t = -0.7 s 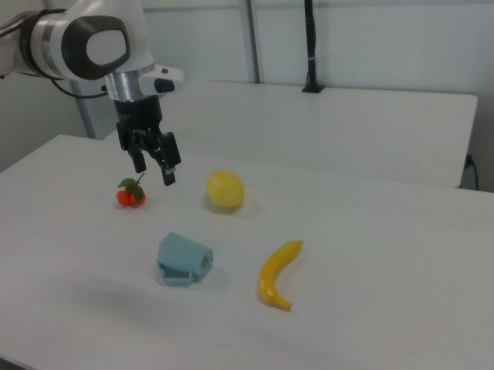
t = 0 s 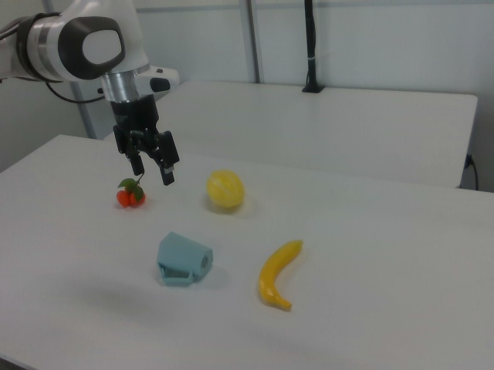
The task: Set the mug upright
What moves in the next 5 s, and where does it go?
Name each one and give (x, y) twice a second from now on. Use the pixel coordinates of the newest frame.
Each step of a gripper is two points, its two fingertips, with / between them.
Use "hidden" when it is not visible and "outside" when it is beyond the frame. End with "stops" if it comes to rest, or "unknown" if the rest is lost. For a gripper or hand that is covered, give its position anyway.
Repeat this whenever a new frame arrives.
light blue mug: (184, 259) (184, 259) (184, 259) (183, 258) (179, 254) (177, 249) (183, 236) (190, 223) (192, 221) (193, 223) (194, 225)
gripper: (171, 185)/(144, 176) (174, 194)/(145, 197) (183, 208)/(155, 218) (191, 231)/(169, 243) (195, 244)/(185, 249) (193, 234)/(192, 235) (197, 218)/(196, 218) (208, 208)/(207, 208) (210, 211)/(209, 210) (211, 213)/(206, 209) (214, 218)/(193, 205)

